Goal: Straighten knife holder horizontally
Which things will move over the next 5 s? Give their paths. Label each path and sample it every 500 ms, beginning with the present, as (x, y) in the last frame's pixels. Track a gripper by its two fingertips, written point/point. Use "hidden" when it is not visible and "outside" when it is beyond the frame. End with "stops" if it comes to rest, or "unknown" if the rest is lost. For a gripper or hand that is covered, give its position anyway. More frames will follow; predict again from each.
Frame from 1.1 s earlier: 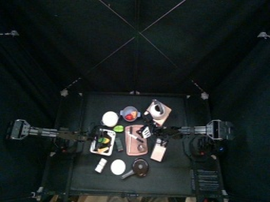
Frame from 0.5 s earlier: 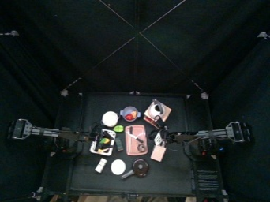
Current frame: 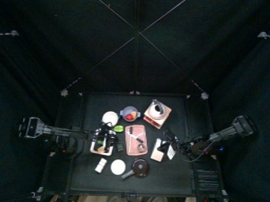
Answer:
wooden knife holder: (159, 150) (159, 150) (159, 150) (159, 150) (159, 150) (159, 150) (159, 150) (159, 147) (159, 144) stops
robot's left gripper: (121, 138)/(120, 144) (136, 143)/(136, 147) (147, 144)/(147, 148) (151, 144)/(152, 148) (151, 148)/(152, 152) (152, 154)/(152, 159) (153, 152)/(154, 157) (154, 147)/(155, 151) (153, 139)/(154, 143) (152, 133)/(154, 136) (150, 134)/(151, 139)
robot's right gripper: (159, 150)/(159, 149) (168, 158)/(168, 157) (167, 154)/(168, 153) (167, 150)/(168, 149) (168, 150)/(168, 149) (167, 151)/(168, 150) (167, 150)/(167, 150) (167, 150)/(167, 150) (166, 151)/(167, 151) (165, 153)/(166, 152) (166, 156)/(166, 155)

